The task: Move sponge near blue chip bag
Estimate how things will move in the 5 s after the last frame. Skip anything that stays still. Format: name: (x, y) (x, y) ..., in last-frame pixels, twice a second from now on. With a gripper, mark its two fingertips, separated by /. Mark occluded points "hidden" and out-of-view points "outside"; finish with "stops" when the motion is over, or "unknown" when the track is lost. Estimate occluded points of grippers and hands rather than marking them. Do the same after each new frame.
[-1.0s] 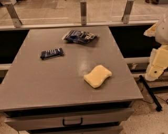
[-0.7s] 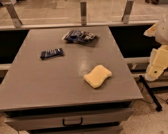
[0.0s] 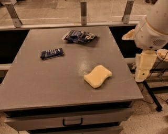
yellow sponge: (98, 76) (98, 76) (98, 76) (98, 76) (98, 76) (98, 76) (98, 77) (100, 78) (101, 80) (115, 65) (126, 49)
robot gripper: (122, 38)/(138, 81) (104, 49)/(127, 87) (94, 57)/(120, 91) (88, 61)/(116, 93) (85, 62)/(115, 93) (84, 68)/(112, 93) (86, 71)/(109, 92) (89, 73)/(106, 90) (92, 75)/(104, 88) (106, 60)/(117, 75) (118, 43)/(128, 61)

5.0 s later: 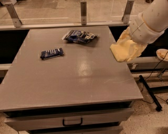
yellow sponge: (126, 49) (124, 49) (115, 47) (105, 43) (94, 40) (94, 40) (93, 40) (93, 40) (95, 43) (96, 48) (96, 48)
robot gripper: (118, 43)/(128, 61) (116, 43)/(126, 60) (108, 41)/(117, 57) (98, 39)/(107, 52) (88, 36)/(96, 48) (88, 36)/(96, 48) (88, 35)/(95, 48) (86, 33)/(95, 48) (83, 28)/(96, 51) (86, 24)/(102, 54) (94, 21)/(107, 53)

